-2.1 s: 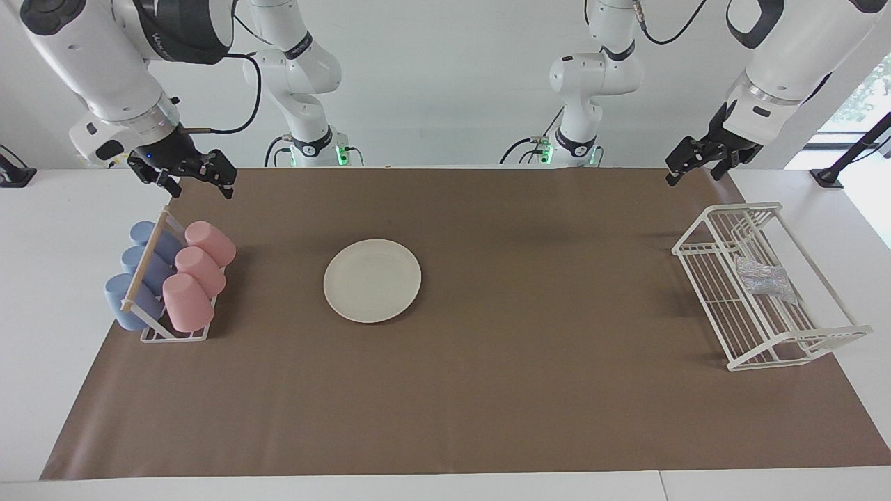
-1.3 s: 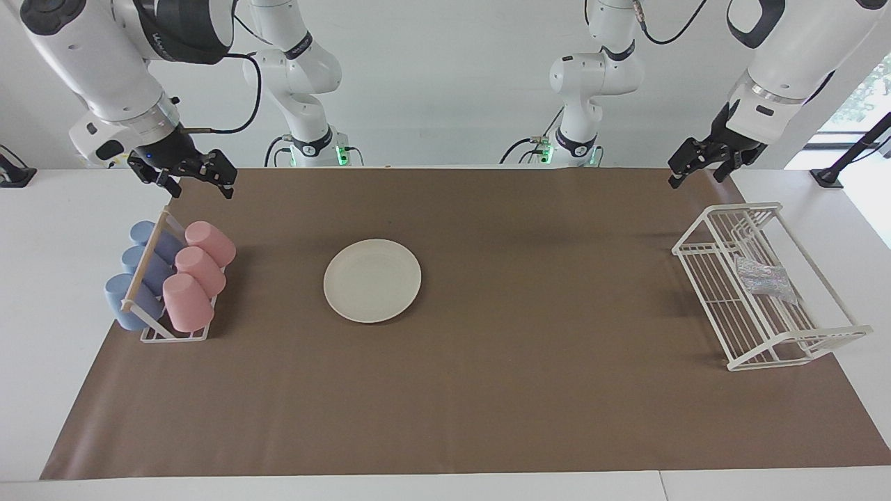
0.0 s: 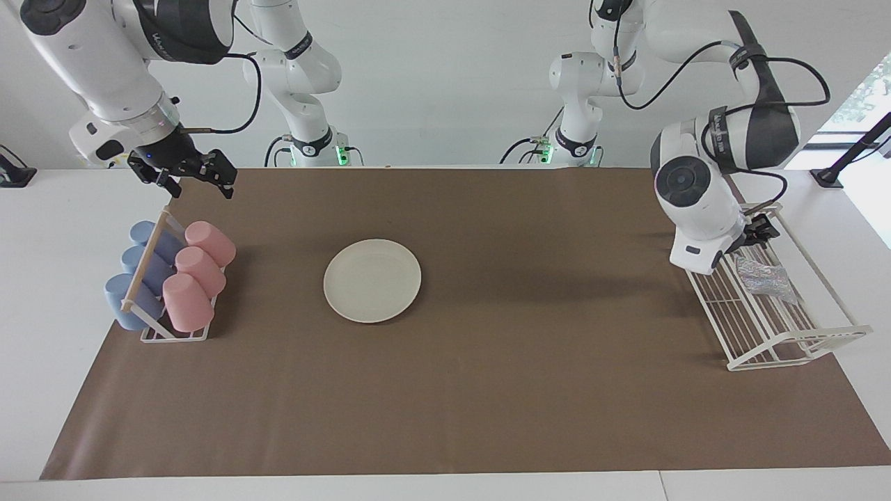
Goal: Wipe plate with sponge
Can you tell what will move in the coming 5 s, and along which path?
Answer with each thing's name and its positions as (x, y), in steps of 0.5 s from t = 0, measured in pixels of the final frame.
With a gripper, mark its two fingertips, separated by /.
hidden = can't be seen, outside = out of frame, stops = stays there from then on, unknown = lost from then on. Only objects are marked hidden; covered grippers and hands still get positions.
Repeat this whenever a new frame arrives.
silver mesh sponge: (764, 278) (764, 278) (765, 279) (768, 281) (775, 282) (737, 268) (662, 243) (580, 228) (509, 211) (464, 195) (450, 192)
robot's left gripper: (715, 264)/(763, 245) (730, 287)/(777, 270) (738, 286)/(776, 273) (758, 281)/(761, 280) (770, 280)/(772, 279) (730, 258)/(732, 257) (664, 240)/(666, 239) (594, 226)/(594, 226) (518, 207)/(518, 208) (475, 189)/(476, 191) (461, 185)/(461, 186)
robot's right gripper: (180, 195)/(228, 195) (180, 195)/(228, 195) (180, 195)/(228, 195) (180, 195)/(228, 195) (180, 194)/(229, 195) (180, 194)/(229, 195) (184, 193)/(231, 197) (258, 182)/(280, 211) (321, 189)/(318, 224) (348, 181)/(349, 213) (394, 193)/(395, 227)

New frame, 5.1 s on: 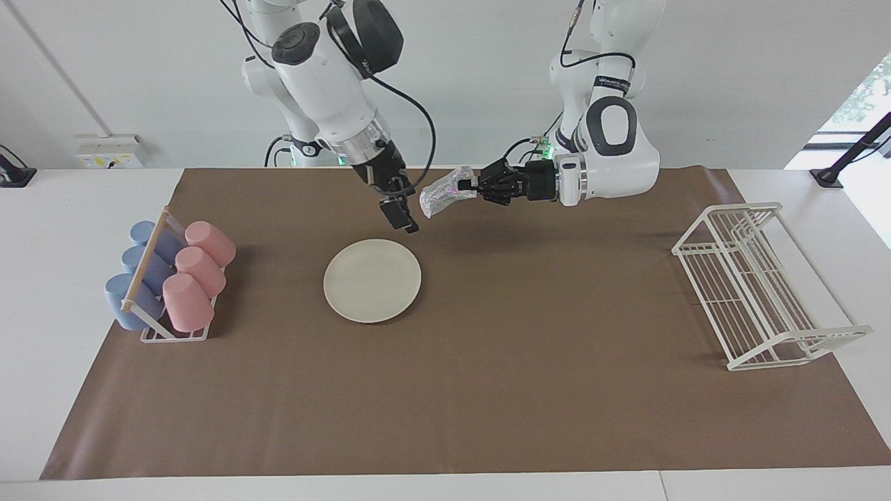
silver mesh sponge: (448, 192) (445, 196) (444, 197) (444, 197) (444, 196) (443, 195) (441, 196) (418, 221) (395, 249) (379, 267) (365, 277)
robot's left gripper: (461, 186)/(461, 188) (457, 189)/(457, 190) (458, 189)/(458, 191) (459, 190)/(459, 191) (459, 190)/(459, 191) (458, 189)/(458, 190) (460, 183)/(463, 197) (466, 179)/(468, 200) (485, 189)/(488, 208) (498, 191)/(513, 205) (540, 192)/(570, 199)
robot's right gripper: (413, 196)/(416, 230) (455, 180)/(463, 213) (445, 174)/(456, 207) (435, 169)/(447, 201) (436, 180)/(446, 209) (442, 194)/(444, 204) (442, 198)/(443, 202) (410, 221)/(410, 225) (399, 254)/(399, 258) (378, 267)/(379, 271) (369, 279)/(370, 283)

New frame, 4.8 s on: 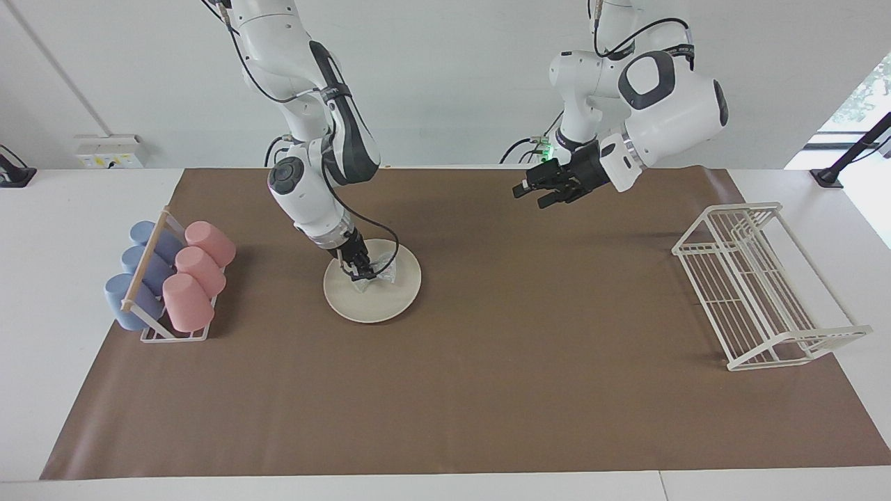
silver mesh sponge: (373, 273) (356, 281) (354, 285) (390, 281) (395, 280) (400, 278) (405, 276) (406, 256) (423, 223) (448, 205) (447, 201)
robot's left gripper: (518, 193)/(541, 204) (580, 189)/(617, 191) (623, 183)/(668, 180) (643, 179)/(689, 178) (651, 180)/(697, 178) (653, 180)/(699, 178) (653, 179)/(699, 177) (654, 179)/(699, 176) (625, 172)/(660, 178) (577, 177)/(596, 194) (523, 196)/(532, 218)
robot's right gripper: (372, 274)/(372, 278) (355, 284)/(355, 288) (351, 288)/(351, 292) (390, 282)/(390, 286) (366, 289)/(366, 293) (358, 290)/(359, 294) (402, 280)/(403, 283) (402, 260)/(403, 264) (418, 226)/(418, 230) (449, 206)/(449, 210) (440, 203)/(440, 207)

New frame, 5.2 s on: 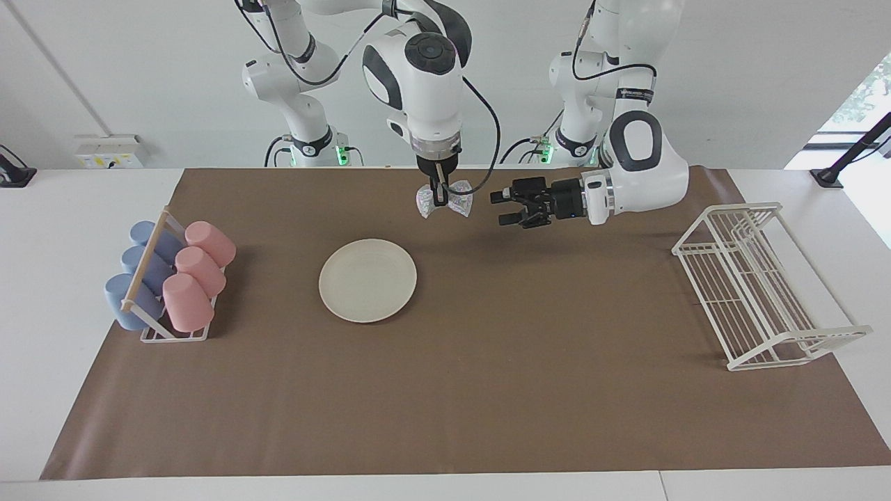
silver mesh sponge: (444, 199) (445, 198) (447, 198) (448, 199) (448, 199) (448, 199) (451, 200) (470, 207) (500, 216) (538, 227) (595, 227)
robot's left gripper: (494, 199)/(501, 220) (482, 191)/(485, 210) (474, 190)/(477, 206) (467, 195)/(467, 197) (466, 195)/(467, 196) (467, 195)/(467, 196) (468, 195)/(468, 196) (490, 204)/(490, 205) (514, 210)/(515, 211) (547, 216)/(548, 216) (593, 214)/(595, 214)
robot's right gripper: (440, 201)/(441, 205) (443, 199)/(443, 203) (443, 200)/(444, 204) (444, 201)/(445, 205) (444, 202)/(445, 206) (444, 198)/(445, 210) (426, 193)/(429, 228) (345, 195)/(364, 228) (256, 171)/(294, 190) (233, 171)/(280, 179) (211, 173)/(259, 178)

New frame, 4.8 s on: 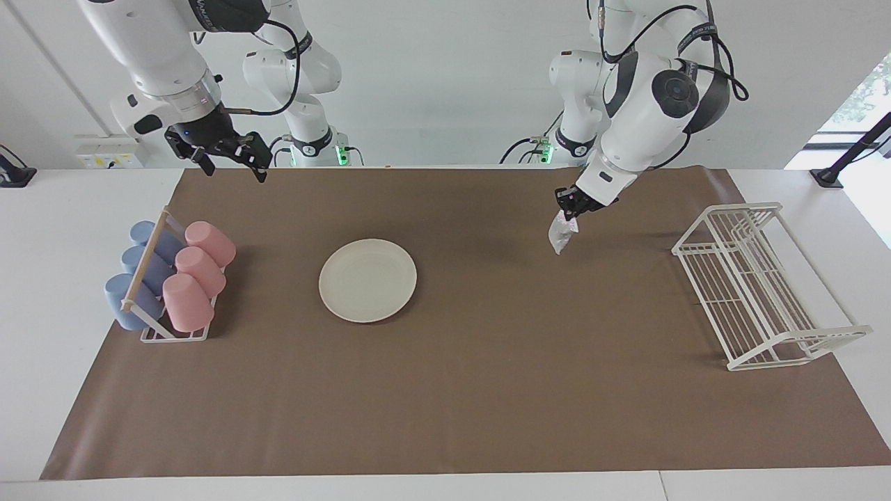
silver mesh sponge: (562, 231) (632, 223) (724, 217) (760, 242) (765, 263) stops
robot's left gripper: (569, 217)/(571, 217) (632, 209)/(634, 209) (711, 203)/(713, 202) (755, 237)/(758, 236) (755, 258)/(757, 257) (744, 266)/(746, 265) (726, 276)/(756, 260) (704, 283)/(746, 257) (702, 254)/(741, 234) (680, 186)/(722, 176) (662, 181)/(703, 175)
robot's right gripper: (213, 173)/(261, 179) (212, 174)/(261, 179) (209, 175)/(259, 179) (192, 194)/(240, 198) (178, 192)/(226, 196) stops

